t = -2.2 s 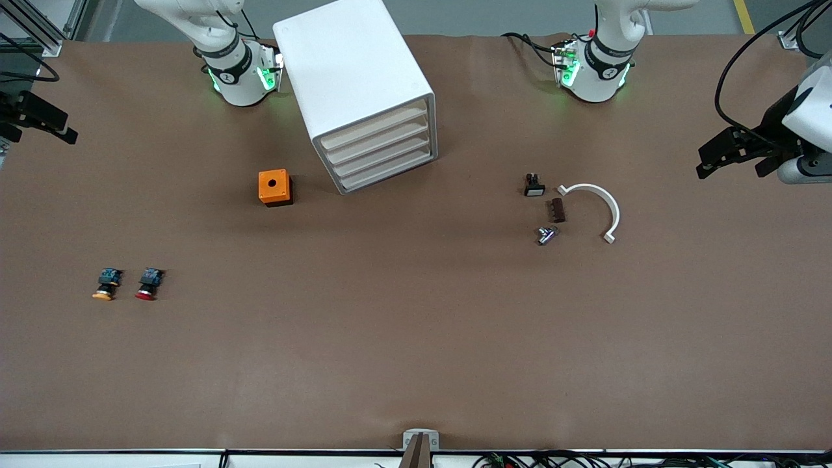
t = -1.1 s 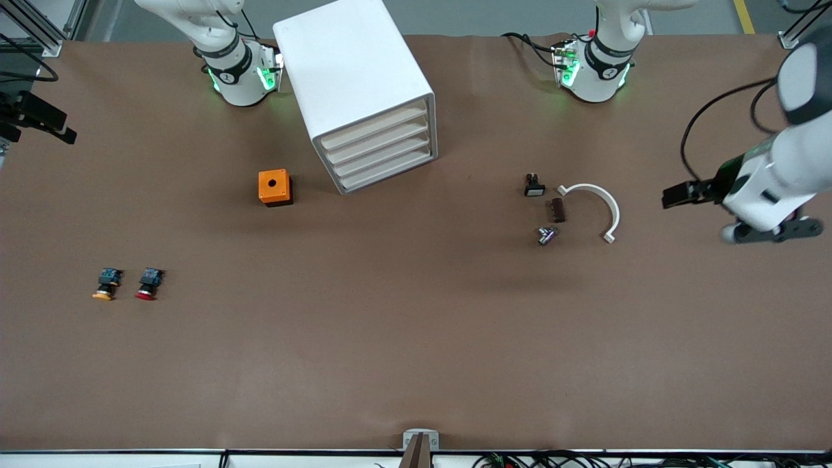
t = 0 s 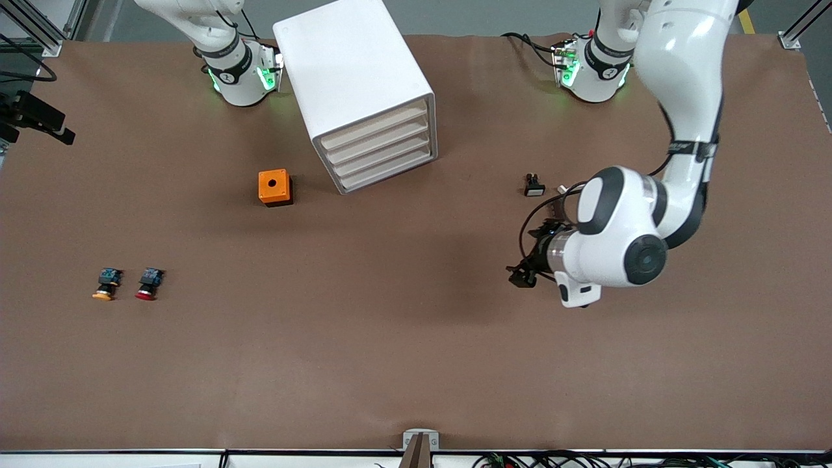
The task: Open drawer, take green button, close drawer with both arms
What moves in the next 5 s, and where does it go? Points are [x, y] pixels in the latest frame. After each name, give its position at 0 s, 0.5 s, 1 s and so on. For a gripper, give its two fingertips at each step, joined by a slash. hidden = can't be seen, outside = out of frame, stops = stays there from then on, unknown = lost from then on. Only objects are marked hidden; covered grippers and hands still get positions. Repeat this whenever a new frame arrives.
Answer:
robot's left gripper: [510, 268]/[530, 235] [471, 258]/[473, 223] [446, 216]/[443, 188] [431, 183]/[428, 160] [422, 161]/[420, 146] [414, 141]/[413, 128] [415, 130]/[414, 126] [414, 129]/[414, 127] [414, 130]/[414, 129] stops
robot's right gripper: [20, 139]/[72, 140] [14, 140]/[67, 142] [9, 140]/[63, 143] [9, 140]/[63, 143] [6, 139]/[61, 142] [38, 172]/[87, 174] [48, 199]/[93, 204] [59, 193]/[103, 202] [95, 193]/[138, 206] [109, 191]/[148, 208] [206, 193]/[240, 219]

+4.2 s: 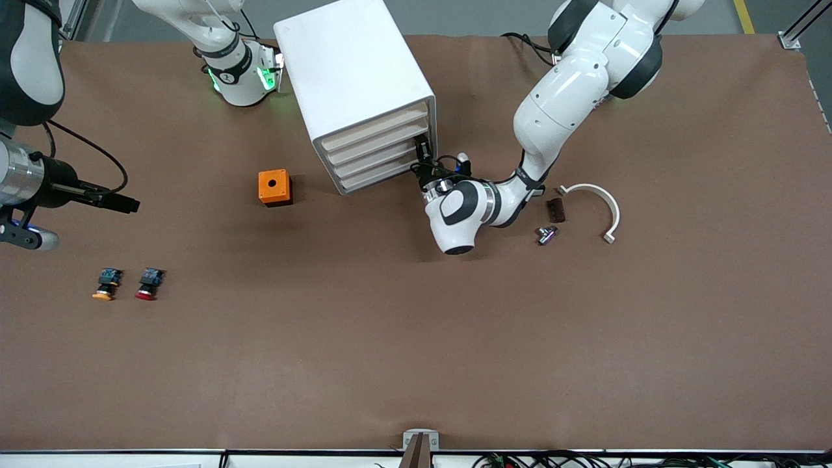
robot's left gripper: [414, 131]/[414, 129] [414, 132]/[414, 129] [416, 140]/[413, 124] [418, 143]/[415, 125] [415, 166]/[412, 145] [418, 178]/[415, 155] [410, 164]/[408, 149] [404, 153]/[403, 143] [403, 147]/[402, 144] [403, 148]/[403, 144] [409, 165]/[408, 161]
robot's right gripper: [94, 192]/[136, 206] [130, 191]/[168, 211] [247, 196]/[278, 224] [301, 202]/[327, 233] [299, 203]/[325, 234] [300, 203]/[326, 234] [299, 203]/[325, 234] [299, 203]/[325, 234] [299, 203]/[325, 234] [299, 203]/[325, 234] [306, 200]/[333, 230]

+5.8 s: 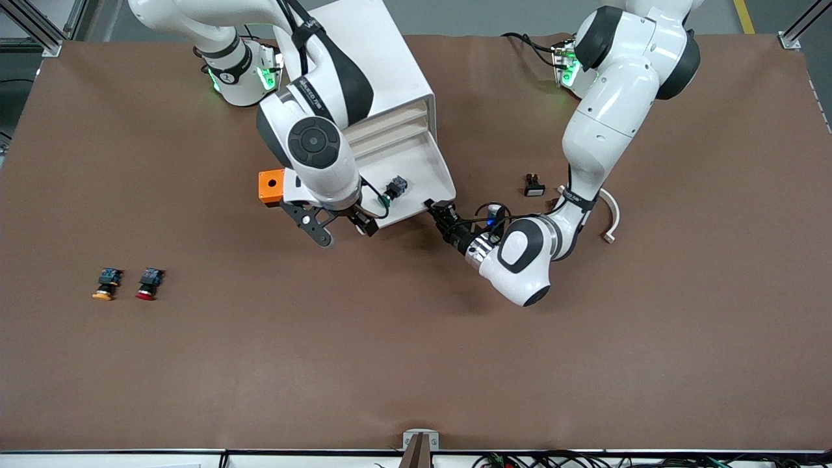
green push button: [393, 190] hidden hidden hidden hidden hidden hidden hidden hidden [217, 282] [202, 282]
robot's left gripper: [426, 205]/[426, 201] [428, 216]/[426, 200] [431, 232]/[435, 203] [439, 240]/[456, 209] [452, 263]/[475, 236] [455, 277]/[482, 254] [443, 289]/[471, 267] [428, 278]/[458, 259] [414, 268]/[444, 251] [402, 248]/[433, 233] [392, 234]/[423, 221]
robot's right gripper: [338, 201]/[366, 227] [371, 192]/[401, 214] [375, 194]/[405, 213] [372, 189]/[402, 207] [376, 185]/[405, 202] [378, 183]/[407, 201] [388, 186]/[402, 196] [386, 193]/[400, 203] [309, 236]/[325, 244] [228, 268]/[245, 274] [191, 272]/[206, 276]

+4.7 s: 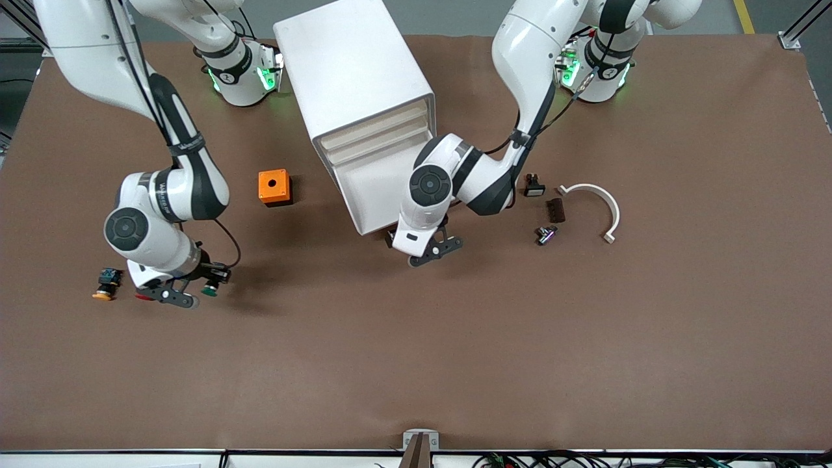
white drawer: [390, 179] [388, 176] [377, 156] [367, 135] stops
green push button: [212, 282] [194, 281] stops
robot's left gripper: [398, 242]/[429, 228] [389, 228]/[420, 216] [375, 209]/[406, 197] [363, 186]/[392, 171] [362, 178]/[390, 163] [368, 192]/[395, 175] [404, 237]/[435, 219] [498, 236]/[538, 222] [585, 218]/[629, 210] [652, 192]/[696, 191] [655, 189]/[701, 190]
robot's right gripper: [207, 275]/[223, 279] [189, 273]/[204, 277] [187, 277]/[201, 281] [188, 278]/[203, 282] [179, 277]/[207, 286] [143, 254]/[181, 265] [92, 193]/[138, 200] [52, 186]/[101, 191] [43, 172]/[93, 177] [7, 152]/[61, 158] [16, 143]/[70, 149]

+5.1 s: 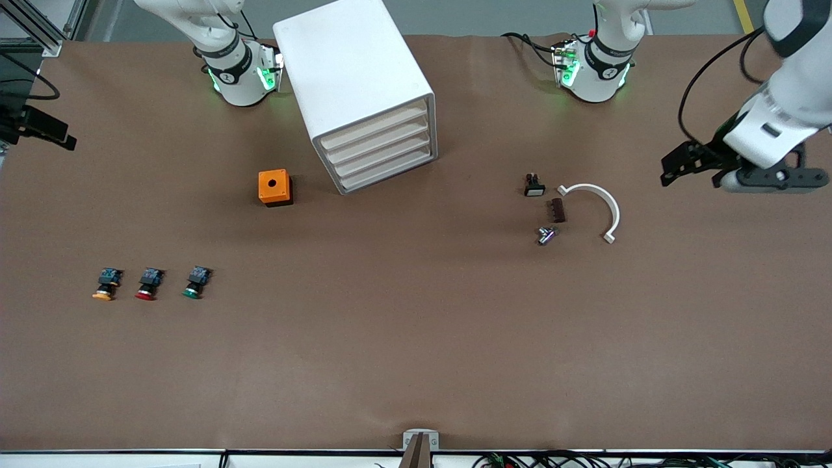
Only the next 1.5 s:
robot's left gripper: [664, 183]/[711, 183] [692, 163]/[744, 163] [693, 152]/[747, 153] [691, 154]/[744, 156]

